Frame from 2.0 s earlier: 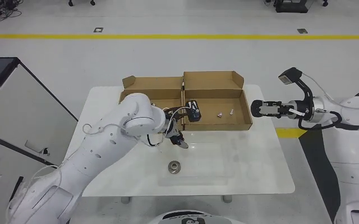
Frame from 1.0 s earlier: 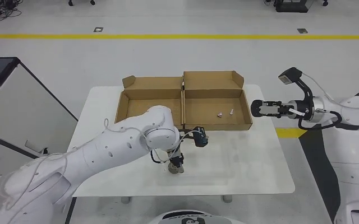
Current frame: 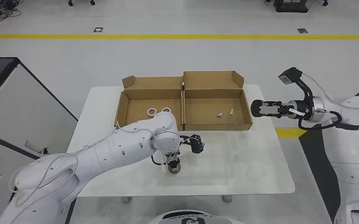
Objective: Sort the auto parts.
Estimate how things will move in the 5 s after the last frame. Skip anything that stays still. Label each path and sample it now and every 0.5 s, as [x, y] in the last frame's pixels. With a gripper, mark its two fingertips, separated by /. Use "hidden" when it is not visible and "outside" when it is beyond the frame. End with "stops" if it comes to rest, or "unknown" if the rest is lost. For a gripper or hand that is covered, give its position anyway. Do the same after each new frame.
round metal flange: [174, 167] [174, 167] [174, 167] [179, 163] [186, 159] [187, 158] stops
robot's left gripper: [173, 153]/[175, 172] [173, 157]/[175, 173] [173, 159]/[175, 172] [178, 162]/[178, 164] [185, 157]/[186, 159] [187, 146]/[190, 165] [186, 148]/[189, 162] [185, 148]/[188, 163] [185, 149]/[187, 163] [185, 150]/[187, 163] [187, 154]/[187, 156]

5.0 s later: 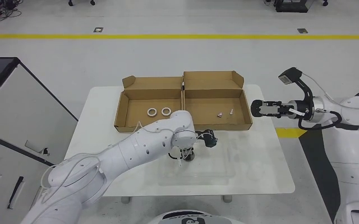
round metal flange: [188, 156] [191, 154] [196, 148] [202, 139] [201, 128] [196, 106] [190, 101] [163, 83] [150, 75] [161, 84] [152, 84]
robot's left gripper: [187, 154]/[187, 156] [188, 153]/[188, 155] [199, 145]/[200, 147] [201, 137]/[201, 139] [203, 123]/[203, 125] [196, 105]/[194, 107] [192, 102]/[189, 105] [169, 80]/[165, 82] [127, 59]/[120, 61] [152, 78]/[146, 80] [153, 81]/[147, 83]

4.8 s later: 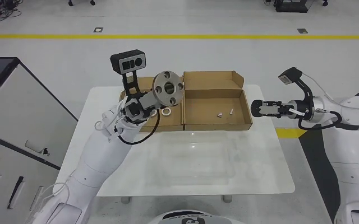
round metal flange: [167, 89] [130, 76] [123, 72] [124, 71] [159, 82] [134, 80] [134, 80] [176, 65] [185, 64] [169, 69] [151, 81]
robot's left gripper: [171, 88]/[166, 90] [127, 75]/[120, 76] [165, 83]/[160, 84] [131, 72]/[124, 73] [165, 83]/[161, 85] [138, 81]/[132, 82] [138, 81]/[132, 83] [177, 66]/[174, 67] [189, 65]/[190, 65] [167, 70]/[169, 70] [149, 80]/[150, 80]

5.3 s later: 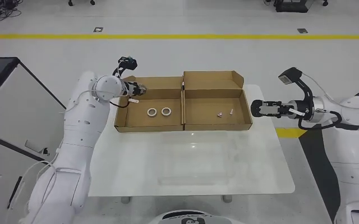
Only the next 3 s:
round metal flange: [141, 90] [136, 101] [139, 103] [136, 108] stops
robot's left gripper: [138, 89]/[140, 90] [133, 101]/[135, 102] [136, 103]/[138, 103] [135, 110]/[137, 111] [131, 108]/[144, 111] [133, 100]/[156, 107] [143, 101]/[159, 117]

